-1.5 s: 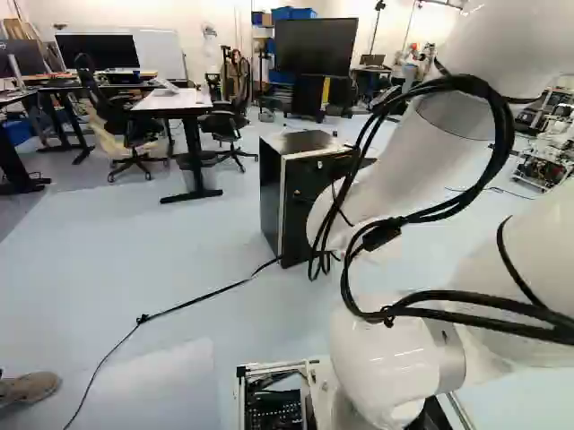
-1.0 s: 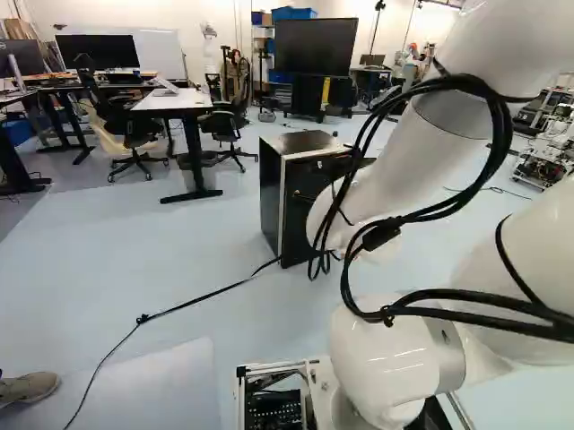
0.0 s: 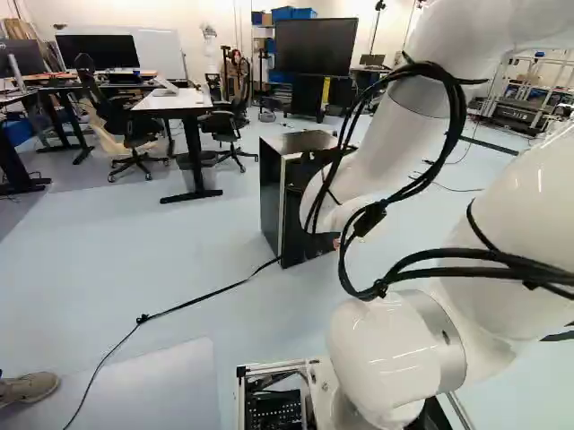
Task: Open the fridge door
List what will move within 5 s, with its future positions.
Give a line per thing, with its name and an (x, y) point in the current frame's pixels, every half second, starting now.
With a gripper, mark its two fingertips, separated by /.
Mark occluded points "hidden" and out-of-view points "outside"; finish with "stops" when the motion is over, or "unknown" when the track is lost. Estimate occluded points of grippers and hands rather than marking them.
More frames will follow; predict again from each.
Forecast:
robot gripper: (343, 191)/(310, 199) (331, 181)/(303, 192) (319, 171)/(295, 185) (308, 163)/(289, 182) (298, 158)/(284, 180) (291, 155)/(282, 179) (289, 153)/(282, 179) (290, 153)/(284, 180) (291, 155)/(286, 181) (293, 155)/(290, 180) (298, 155)/(295, 179)

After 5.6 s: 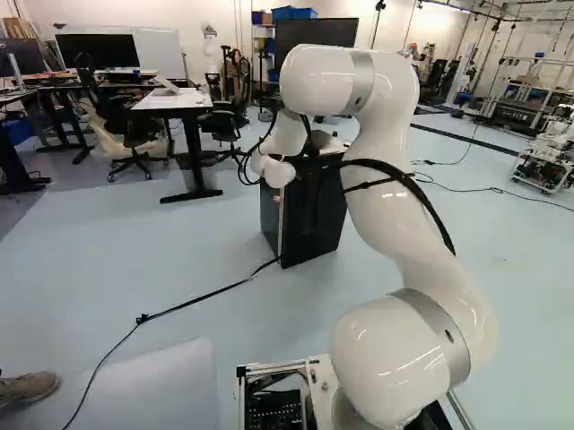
black mini fridge door: (316, 207) (321, 212) (327, 216) (333, 219) (340, 222) (347, 223) (349, 223) (354, 223) (362, 224) (367, 223) (372, 223)
black cord with strap: (158, 315) (160, 315) (162, 314) (165, 313) (169, 313) (176, 317) (179, 319) (182, 321) (188, 325) (195, 328) (201, 331)
robot gripper: (303, 155)/(300, 179) (318, 159)/(313, 186) (334, 163)/(327, 192) (352, 169)/(344, 200) (369, 176)/(358, 209) (378, 179)/(367, 213) (387, 180)/(377, 213) (400, 180)/(390, 212) (411, 176)/(401, 208) (417, 172)/(407, 203) (423, 168)/(414, 197)

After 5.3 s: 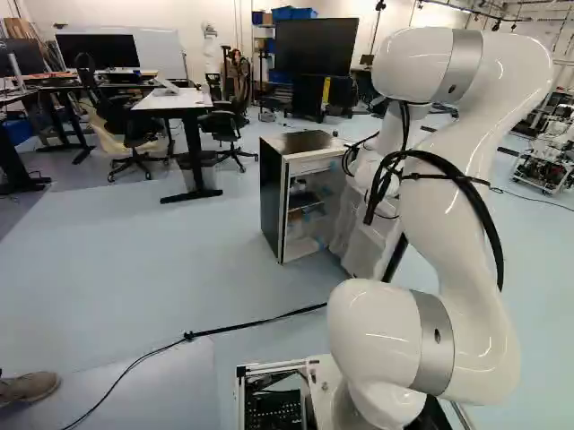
robot gripper: (427, 166)/(418, 194) (428, 164)/(419, 191) (429, 162)/(421, 188) (430, 159)/(422, 185) (427, 162)/(418, 189) (422, 165)/(413, 194) (415, 168)/(405, 198) (409, 168)/(398, 198) (405, 167)/(396, 195) (403, 166)/(394, 193) (401, 168)/(388, 191)

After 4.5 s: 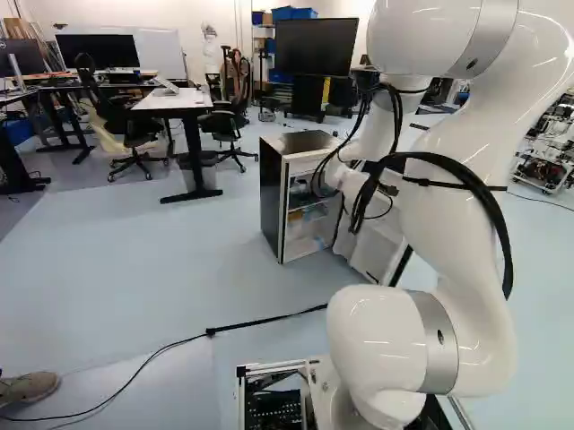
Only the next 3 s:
robot gripper: (403, 166)/(394, 193) (401, 168)/(388, 191) (391, 176)/(371, 195) (377, 189)/(348, 202) (368, 200)/(334, 207) (362, 208)/(324, 211) (361, 211)/(323, 213)

